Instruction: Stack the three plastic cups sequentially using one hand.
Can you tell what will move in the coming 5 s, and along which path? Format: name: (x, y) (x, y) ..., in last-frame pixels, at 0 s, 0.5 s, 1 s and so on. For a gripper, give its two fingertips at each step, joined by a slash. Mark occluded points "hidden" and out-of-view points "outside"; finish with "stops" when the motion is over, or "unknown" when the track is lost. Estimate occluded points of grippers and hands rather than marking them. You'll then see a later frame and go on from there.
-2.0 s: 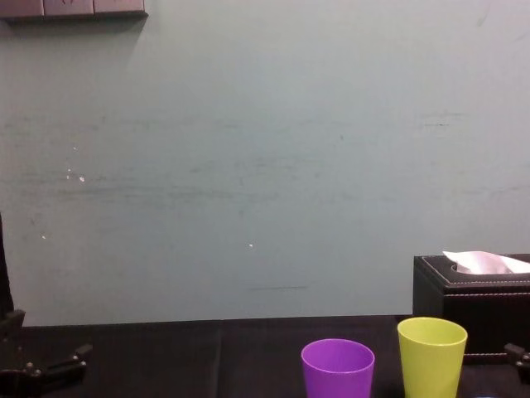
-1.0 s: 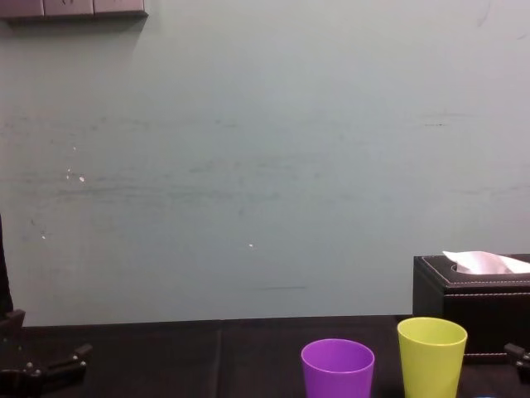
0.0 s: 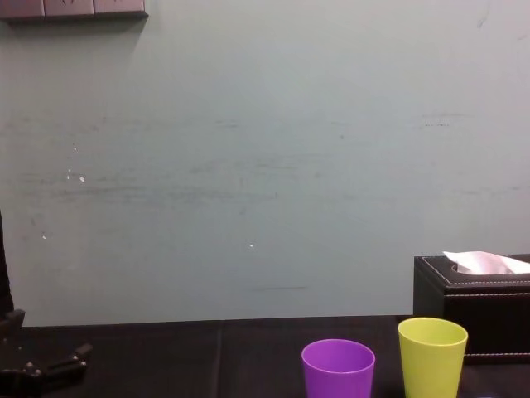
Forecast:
blue plastic cup: hidden hidden hidden hidden hidden hidden hidden hidden (490, 396) (487, 330) (456, 271)
right gripper: outside outside outside outside outside outside outside outside outside (443, 297)/(495, 284) (416, 253)/(467, 244)

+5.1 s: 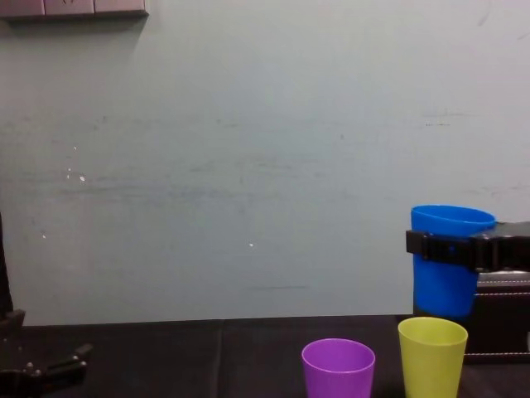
blue plastic cup: (449, 260) (441, 270) (438, 284) (436, 298) (434, 322) (432, 354) stops
right gripper: (409, 242)/(460, 234) (403, 254)/(452, 245) (400, 270)/(449, 260) (399, 284)/(447, 273) (397, 290)/(449, 277) (394, 289)/(453, 275) (402, 290)/(461, 272) (436, 355)/(497, 331) (422, 393)/(483, 378) (356, 396)/(414, 396) (332, 396)/(392, 396)

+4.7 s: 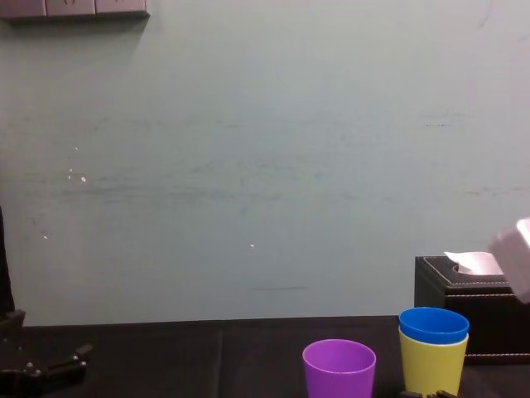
purple plastic cup: (338, 387) (338, 387) (338, 387) (338, 387) (338, 387) (338, 387) (338, 387) (338, 386) (357, 339) (391, 288) (442, 254)
right gripper: (344, 396)/(403, 396) (325, 396)/(385, 396) (309, 396)/(367, 386) (304, 396)/(360, 380) (299, 396)/(351, 375) (294, 396)/(344, 370) (292, 395)/(341, 368) (300, 391)/(342, 371) (317, 338)/(364, 322) (349, 285)/(400, 272) (400, 249)/(452, 240)

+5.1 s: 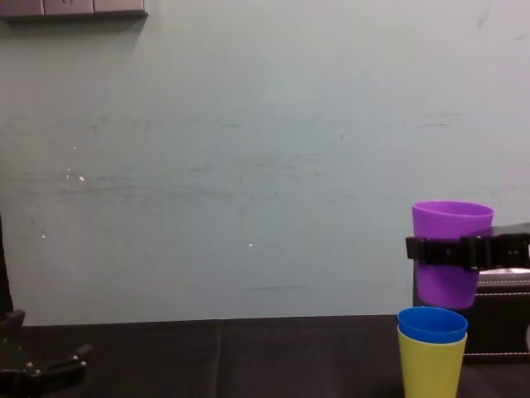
purple plastic cup: (450, 254) (455, 264) (444, 272) (437, 279) (435, 287) (435, 290) (435, 304) (434, 326) (433, 344) stops
right gripper: (409, 248)/(460, 239) (416, 259)/(466, 250) (406, 266)/(455, 258) (400, 274)/(448, 265) (398, 282)/(446, 272) (398, 286)/(446, 275) (420, 281)/(467, 270) (456, 271)/(502, 261) (505, 277)/(528, 265) outside (523, 396)/(528, 373)

